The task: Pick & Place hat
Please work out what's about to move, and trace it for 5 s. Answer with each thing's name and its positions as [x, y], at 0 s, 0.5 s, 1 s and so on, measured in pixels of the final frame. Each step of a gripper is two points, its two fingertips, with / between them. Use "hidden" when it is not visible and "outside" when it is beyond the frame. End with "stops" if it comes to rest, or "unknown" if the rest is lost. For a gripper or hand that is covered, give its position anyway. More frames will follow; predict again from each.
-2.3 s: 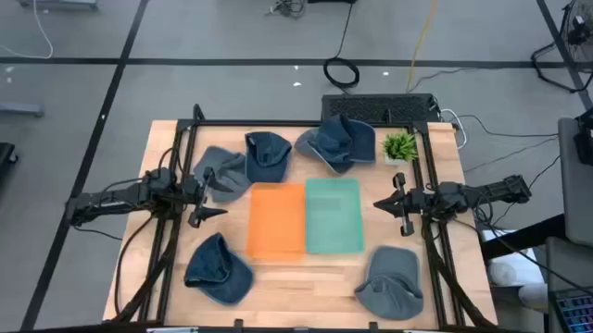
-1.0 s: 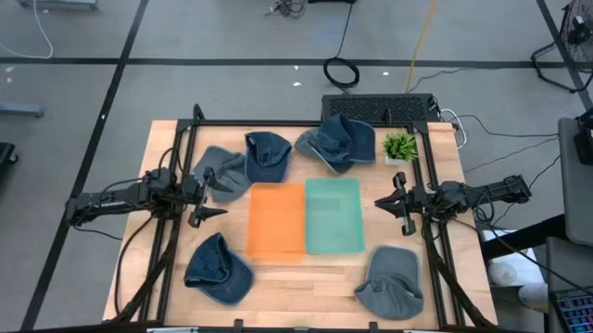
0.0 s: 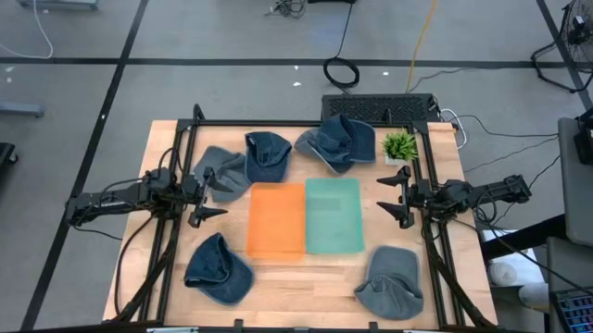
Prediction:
robot's right gripper: [377, 202]/[377, 182] [379, 188]/[381, 166] [375, 175]/[379, 152] [378, 158]/[387, 135] [381, 130]/[398, 109] [380, 115]/[404, 99] [374, 118]/[397, 101] [373, 119]/[393, 100] [372, 111]/[388, 93] [377, 95]/[387, 77] [364, 93]/[373, 73]

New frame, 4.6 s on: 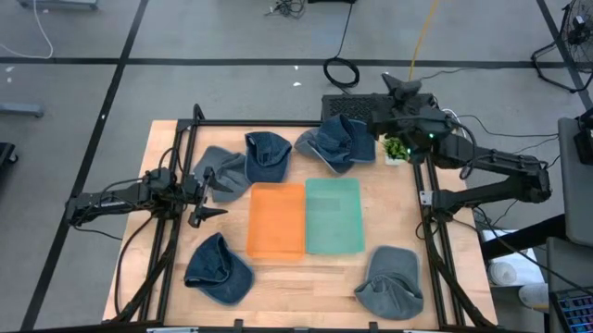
robot's right gripper: [372, 94]/[381, 76] [365, 95]/[373, 75] [363, 111]/[369, 90] [357, 128]/[361, 109] [353, 142]/[355, 124] [357, 149]/[360, 132] [357, 157]/[358, 140] [358, 166]/[359, 149] [357, 168]/[358, 150] [356, 162]/[357, 153] [356, 158]/[356, 157]

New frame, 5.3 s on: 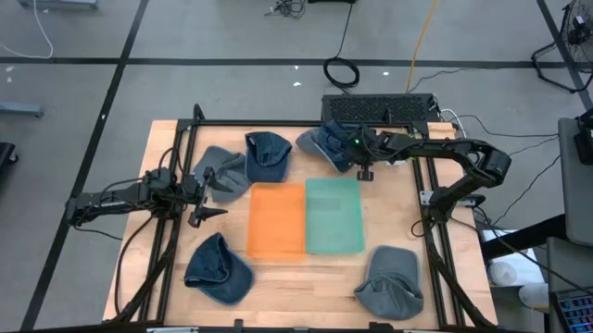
navy blue baseball cap: [343, 142] [345, 137] [345, 123] [340, 110] [332, 110] [323, 120] [312, 131] [310, 149] [310, 170] [310, 179] [312, 178]
robot's left gripper: [233, 193]/[228, 212] [233, 193]/[228, 212] [233, 193]/[228, 212] [233, 193]/[228, 212] [233, 193]/[228, 212] [233, 193]/[228, 212] [233, 193]/[228, 212] [233, 193]/[228, 212] [233, 193]/[228, 212] [234, 189]/[230, 208] [232, 181]/[230, 200]
robot's right gripper: [357, 157]/[357, 157] [357, 150]/[357, 150] [359, 138]/[359, 138] [359, 129]/[359, 129] [353, 131]/[353, 131] [346, 140]/[346, 140] [336, 150]/[336, 150] [333, 166]/[333, 166] [334, 189]/[334, 189] stops

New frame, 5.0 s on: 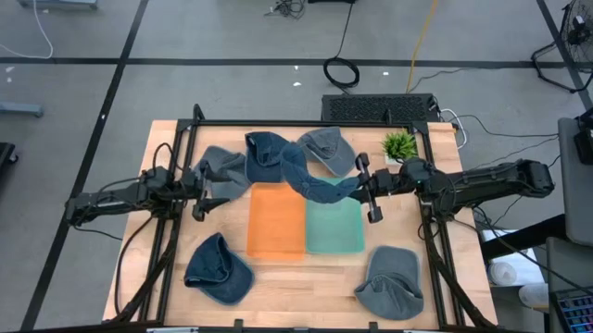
navy blue baseball cap: [312, 178] [313, 178] [299, 186] [283, 184] [271, 183] [265, 186] [265, 186] [267, 185] [270, 186] [260, 185] [245, 187]
robot's left gripper: [232, 181]/[230, 200] [229, 169]/[228, 189] [242, 164]/[238, 186] [241, 156]/[236, 180] [243, 160]/[236, 185] [257, 177]/[249, 201] [258, 178]/[250, 200] [253, 187]/[251, 194] [248, 185]/[248, 186] [247, 178]/[247, 180] [244, 175]/[243, 177]
robot's right gripper: [337, 190]/[337, 190] [335, 186]/[335, 186] [320, 189]/[320, 189] [308, 188]/[308, 188] [297, 187]/[297, 187] [294, 188]/[294, 188] [294, 189]/[294, 189] [294, 189]/[294, 189] [294, 189]/[294, 189] [304, 182]/[301, 169] [316, 152]/[318, 135]

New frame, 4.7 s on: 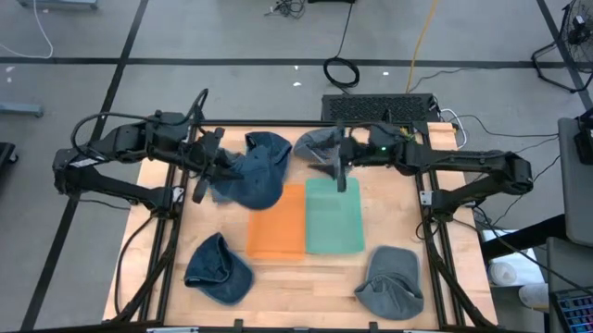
navy blue baseball cap: [253, 183] [245, 186] [258, 182] [269, 186] [278, 189] [280, 192] [281, 193] [281, 193] [282, 192] [281, 195] [280, 200]
robot's left gripper: [245, 175]/[245, 176] [244, 175]/[243, 176] [260, 177]/[260, 178] [277, 181]/[277, 182] [284, 186]/[283, 188] [284, 178]/[284, 179] [285, 175]/[284, 178] [285, 164]/[283, 177] [279, 163]/[278, 178] [279, 179]/[278, 190] [281, 186]/[280, 192]
robot's right gripper: [308, 164]/[308, 147] [317, 151]/[319, 134] stops

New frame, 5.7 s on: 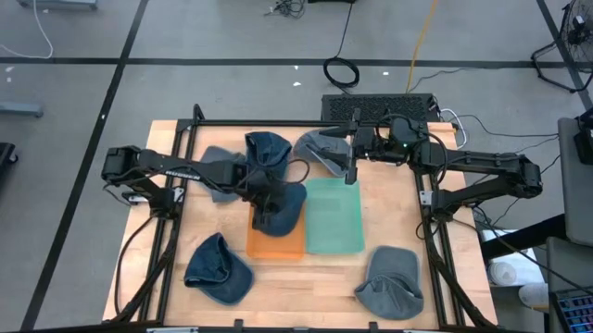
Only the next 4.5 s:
navy blue baseball cap: [279, 207] [280, 213] [276, 217] [269, 219] [269, 211] stops
robot's left gripper: [277, 209]/[277, 210] [276, 217]/[276, 218] [269, 219]/[269, 221] [269, 215]/[269, 216] [261, 202]/[261, 203] [265, 201]/[265, 202] [262, 183]/[263, 190] [244, 170]/[245, 191] [229, 183]/[227, 205] [229, 191]/[226, 212]

